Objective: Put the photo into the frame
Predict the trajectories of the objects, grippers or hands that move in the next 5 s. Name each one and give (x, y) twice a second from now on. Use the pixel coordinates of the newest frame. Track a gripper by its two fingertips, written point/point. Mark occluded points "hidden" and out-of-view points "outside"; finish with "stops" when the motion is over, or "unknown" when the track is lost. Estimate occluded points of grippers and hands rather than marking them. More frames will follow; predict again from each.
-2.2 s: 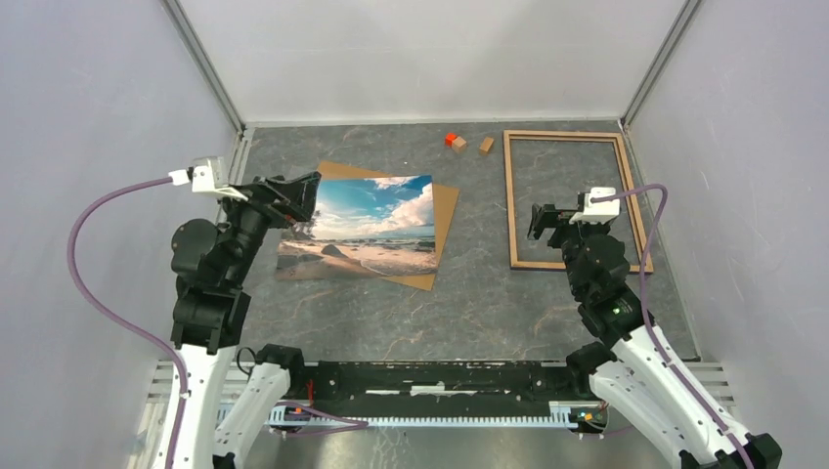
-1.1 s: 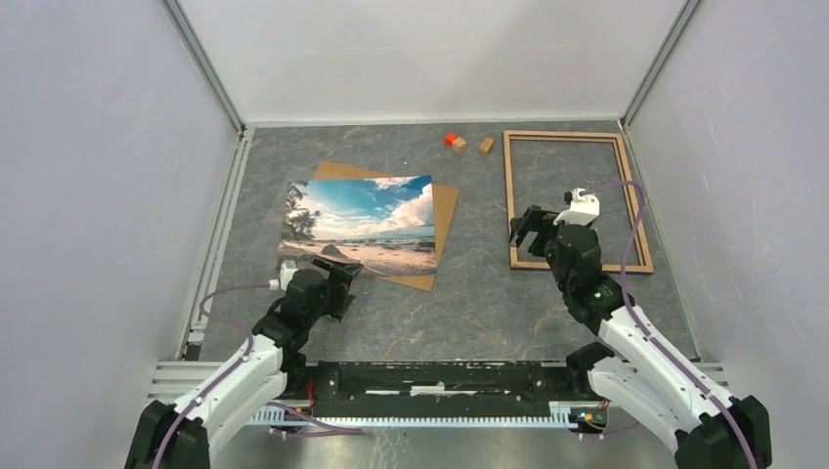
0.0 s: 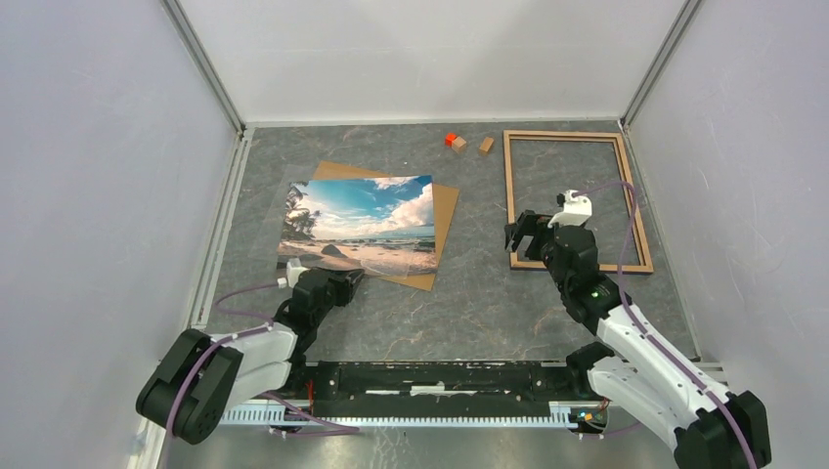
clear plastic sheet: (345, 229) (341, 229) (337, 228) (337, 228) (337, 228) (339, 228) (345, 227) (383, 220) (444, 207) (489, 190) (528, 183)
robot's left gripper: (361, 270)/(361, 269) (356, 261)/(356, 261) (354, 264)/(354, 264) (357, 265)/(357, 265) (358, 262)/(358, 262) (358, 265)/(358, 265) (359, 270)/(359, 268) (325, 268)/(340, 249) (333, 259)/(355, 242) (350, 248)/(371, 235) (380, 225)/(403, 213)
robot's right gripper: (507, 225)/(542, 228) (480, 243)/(511, 239) (430, 239)/(448, 248) (405, 235)/(419, 250) (399, 214)/(408, 228) (407, 211)/(412, 221) (412, 213)/(412, 213) (431, 201)/(431, 201) (501, 195)/(501, 195) (547, 195)/(547, 195) (580, 201)/(580, 201)

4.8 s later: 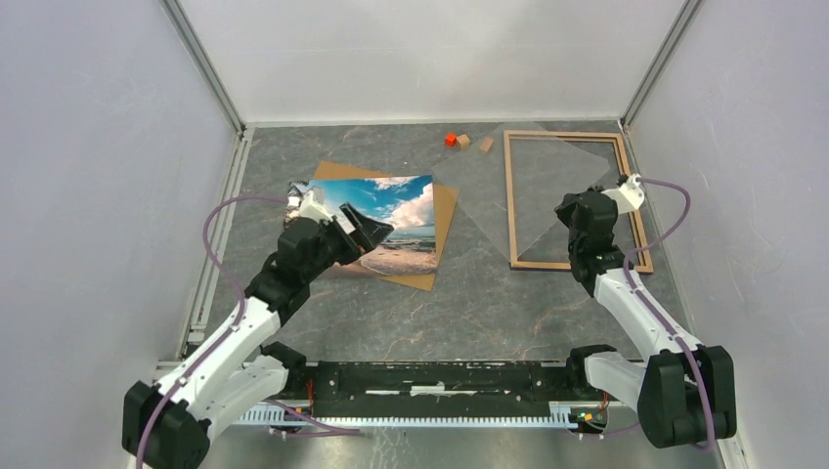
clear plastic sheet: (519, 183) (548, 185) (557, 188) (566, 190) (570, 192) stops
robot's left gripper: (369, 239)/(391, 227) (393, 181)/(420, 172) (413, 147)/(443, 143) (402, 169)/(434, 166) (397, 174)/(429, 171) stops
robot's right gripper: (570, 195)/(570, 195) (593, 216)/(593, 216) (595, 224)/(595, 224) (602, 221)/(602, 221) (602, 223)/(602, 223) (606, 223)/(606, 223) (603, 227)/(603, 227) (602, 228)/(602, 228) (597, 226)/(599, 232) (586, 226)/(599, 258) (571, 223)/(600, 244)

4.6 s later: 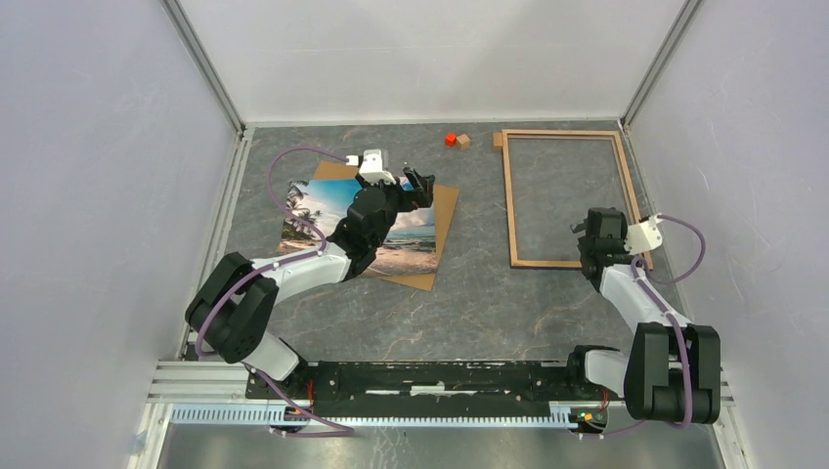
clear plastic sheet: (571, 197) (571, 197) (571, 197) (571, 197) (571, 197) (566, 202) (561, 210) stops
wooden picture frame: (571, 198) (571, 198) (571, 198) (571, 198) (571, 199) (566, 204) (561, 212) stops
robot's left gripper: (400, 177)/(432, 175) (399, 183)/(432, 181) (450, 228)/(477, 228) (436, 242)/(464, 240) (433, 239)/(461, 236) (438, 219)/(463, 213) (473, 220)/(489, 208) (502, 216)/(513, 202) (509, 220)/(513, 210) stops
robot's right gripper: (585, 228)/(601, 260) (567, 215)/(600, 230) (508, 211)/(534, 209) (508, 223)/(526, 220) (508, 224)/(515, 223) (511, 229)/(511, 229) (504, 238)/(504, 238) (505, 237)/(505, 237) (493, 235)/(513, 235) (554, 197)/(593, 203) (596, 186)/(630, 196)

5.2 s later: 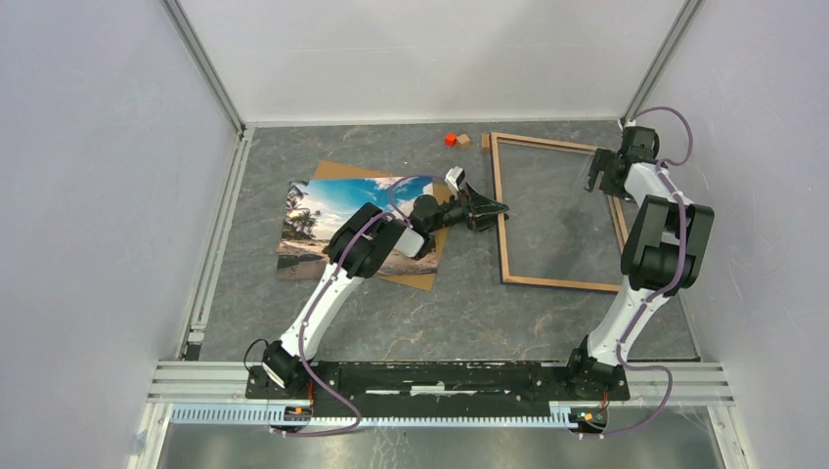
robot's left gripper: (508, 215)/(508, 207) (509, 212)/(508, 205) (510, 211)/(508, 202) (508, 211)/(506, 201) (496, 209)/(495, 198) (485, 213)/(489, 205) (494, 210)/(497, 204) (500, 217)/(504, 211) (498, 223)/(506, 214) (465, 216)/(473, 205) (488, 207)/(499, 195)
robot's right gripper: (594, 190)/(628, 199) (603, 192)/(635, 203) (600, 193)/(631, 205) (605, 191)/(636, 205) (592, 196)/(622, 211) (581, 211)/(610, 225) (543, 204)/(573, 212) (490, 257)/(517, 251) (502, 262)/(507, 262) (503, 250)/(509, 251) (503, 245)/(510, 246)

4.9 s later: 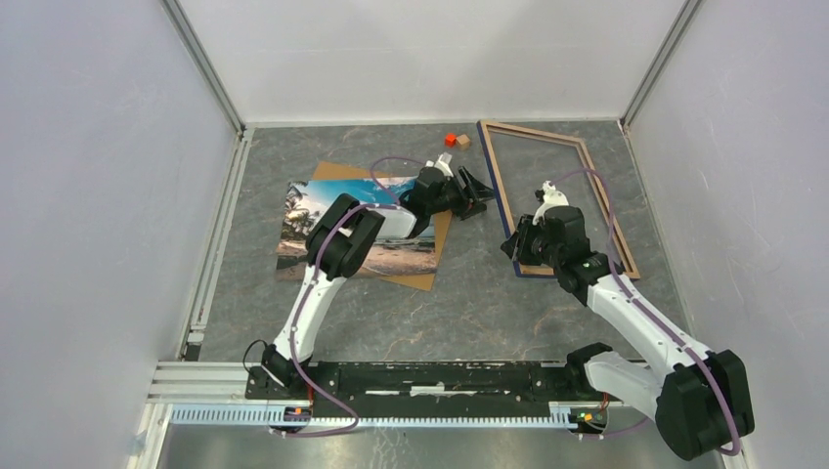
clear plastic sheet: (547, 203) (545, 202) (531, 211) (434, 186) (382, 197) (409, 206) (433, 199) (445, 191) (451, 186) (446, 187) (447, 195)
wooden picture frame: (554, 201) (554, 200) (561, 197) (564, 207) (567, 226) (564, 235) stops
robot's left gripper: (487, 205)/(498, 194) (496, 211)/(496, 210) (483, 230)/(483, 230) (399, 202)/(399, 202) (356, 201)/(356, 201) (369, 183)/(369, 183) (373, 191)/(373, 191) (361, 182)/(361, 182) (367, 175)/(367, 175) stops
robot's right gripper: (503, 245)/(510, 246) (502, 242)/(509, 242) (511, 236)/(517, 237) (507, 248)/(515, 248) (504, 272)/(511, 272) (469, 244)/(502, 233) (472, 214)/(492, 194) (486, 228)/(489, 200) (497, 225)/(493, 209) (499, 219)/(496, 212) (496, 212)/(496, 212)

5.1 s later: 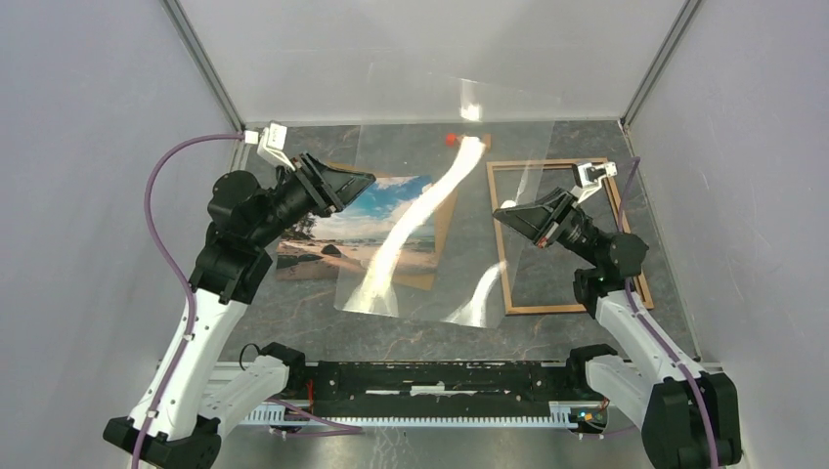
clear plastic sheet: (448, 197) (513, 211) (552, 221) (556, 221) (558, 218) (560, 218) (561, 220) stops
robot's left gripper: (361, 178)/(373, 174) (327, 229)/(361, 224) (332, 246)/(368, 249) (338, 261)/(374, 266) (340, 262)/(376, 267) stops
robot's right gripper: (495, 211)/(495, 211) (506, 220)/(506, 220) (550, 218)/(550, 218) (568, 216)/(568, 216) (575, 208)/(575, 208) (587, 205)/(587, 205) (592, 207)/(592, 207) (594, 209)/(594, 209) stops

